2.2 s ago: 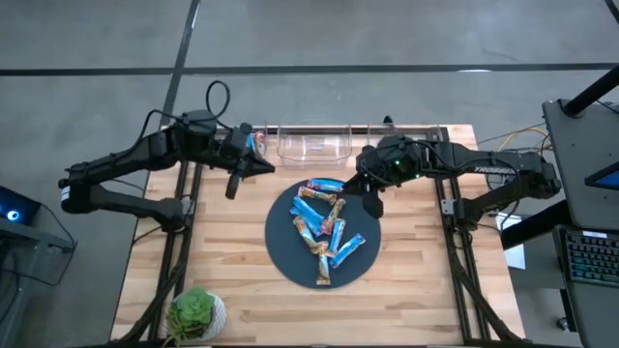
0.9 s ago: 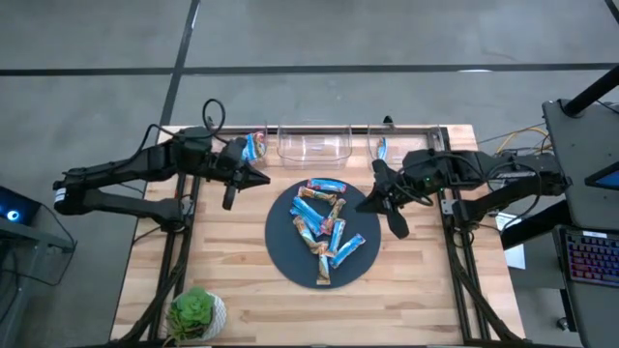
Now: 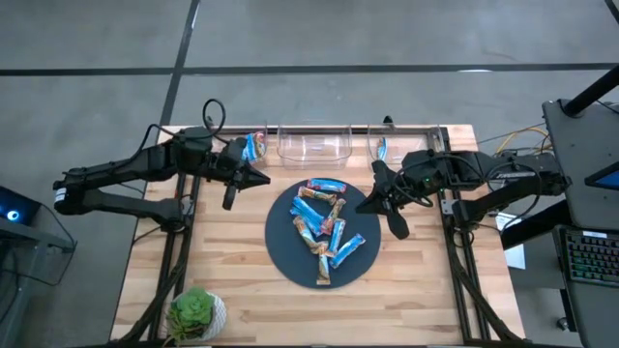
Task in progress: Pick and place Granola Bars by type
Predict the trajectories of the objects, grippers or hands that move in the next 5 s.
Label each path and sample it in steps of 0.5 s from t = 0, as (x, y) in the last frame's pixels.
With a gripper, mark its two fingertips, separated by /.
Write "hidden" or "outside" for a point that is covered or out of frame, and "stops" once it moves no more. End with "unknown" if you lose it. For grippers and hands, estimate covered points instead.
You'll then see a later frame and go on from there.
robot's left gripper: (270, 181)/(270, 181) (273, 193)/(273, 193) (274, 206)/(274, 206) (274, 206)/(274, 206) (274, 206)/(274, 206) (275, 204)/(275, 204) (275, 204)/(275, 204) (277, 205)/(277, 205) (283, 206)/(283, 206) stops
robot's right gripper: (356, 211)/(356, 211) (350, 218)/(350, 218) (356, 227)/(356, 227) (360, 228)/(360, 228) (357, 231)/(357, 231) (357, 231)/(357, 231) (357, 231)/(357, 231) (357, 231)/(357, 231) (357, 231)/(357, 231) (358, 234)/(358, 230) (353, 241)/(351, 228)

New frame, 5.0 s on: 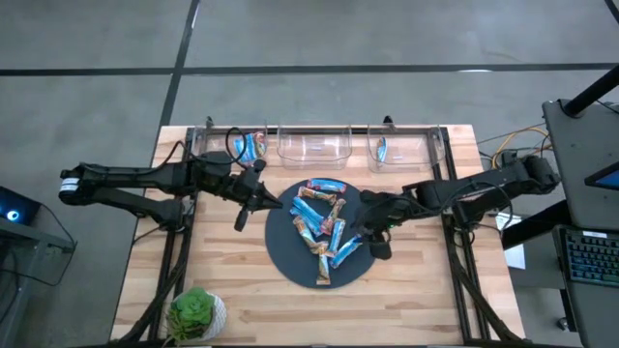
blue granola bar: (347, 250) (347, 250) (347, 250) (347, 250) (347, 250) (347, 250) (348, 249) (342, 243) (331, 211) (325, 174) (323, 143)
robot's right gripper: (353, 241)/(351, 229) (352, 250)/(348, 237) (355, 255)/(348, 244) (354, 251)/(349, 240) (357, 250)/(351, 239) (356, 247)/(352, 239) (357, 245)/(355, 241) (361, 241)/(360, 238) (341, 214)/(341, 211) (341, 162)/(342, 159) (338, 130)/(340, 128)

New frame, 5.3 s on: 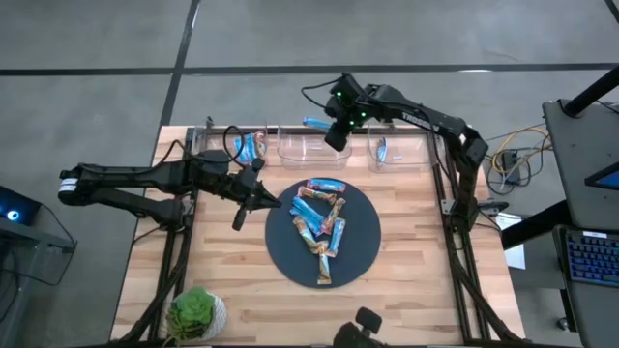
blue granola bar: (321, 125) (322, 135) (322, 146) (323, 157) stops
robot's right gripper: (331, 133)/(332, 131) (325, 145)/(327, 143) (325, 145)/(326, 143) (323, 148)/(327, 140) (324, 147)/(327, 141) (325, 144)/(325, 144) (328, 143)/(328, 143) (333, 130)/(333, 130) (349, 142)/(349, 142) (358, 175)/(358, 175) (356, 190)/(356, 190)

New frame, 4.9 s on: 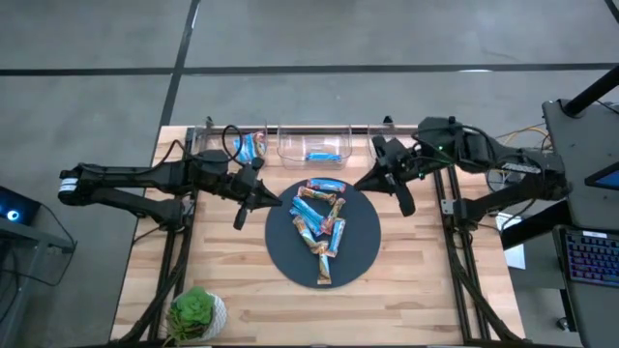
robot's left gripper: (282, 203)/(282, 203) (286, 202)/(286, 202) (298, 207)/(298, 207) (306, 213)/(306, 213) (310, 214)/(310, 214) (311, 207)/(310, 213) (308, 202)/(305, 216) (298, 192)/(295, 206) (297, 177)/(295, 191) (308, 185)/(304, 197) (307, 187)/(301, 198)
robot's right gripper: (354, 187)/(354, 187) (364, 191)/(364, 191) (371, 186)/(371, 186) stops

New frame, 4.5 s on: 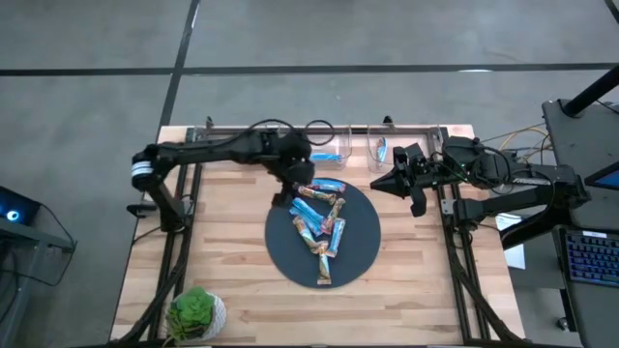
blue granola bar: (309, 211) (309, 211) (309, 211) (309, 211) (309, 211) (310, 212) (310, 213) (315, 204) (320, 160) (318, 136) (315, 132)
robot's left gripper: (308, 185)/(304, 197) (307, 187)/(301, 198) (304, 196)/(297, 206) (304, 198)/(298, 207) (302, 200)/(296, 209) (300, 202)/(297, 207) (299, 203)/(297, 206) (306, 195)/(303, 199) (311, 157)/(310, 161) (301, 131)/(301, 135) (301, 131)/(301, 135)

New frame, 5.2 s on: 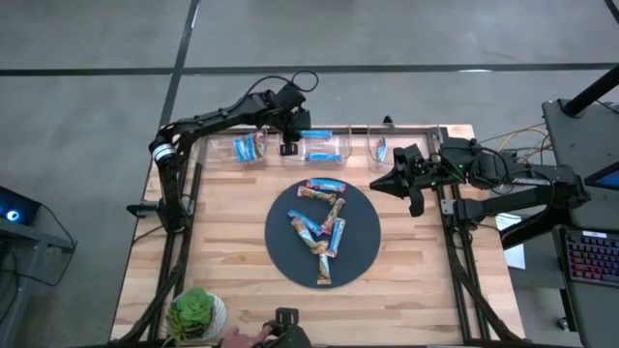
blue granola bar: (314, 133) (310, 142) (306, 150) stops
robot's left gripper: (301, 131)/(301, 136) (298, 131)/(298, 140) (299, 139)/(299, 141) (307, 148)/(307, 148) (310, 150)/(310, 150) (281, 166)/(281, 166) (270, 166)/(270, 166) stops
robot's right gripper: (370, 186)/(370, 186) (370, 186)/(370, 186) (370, 186)/(370, 186) (370, 186)/(370, 186) (368, 187)/(368, 187) (356, 192)/(356, 192) (345, 198)/(345, 198) (352, 210)/(352, 210) (347, 218)/(344, 207) (348, 223)/(340, 205) (345, 226)/(337, 210)

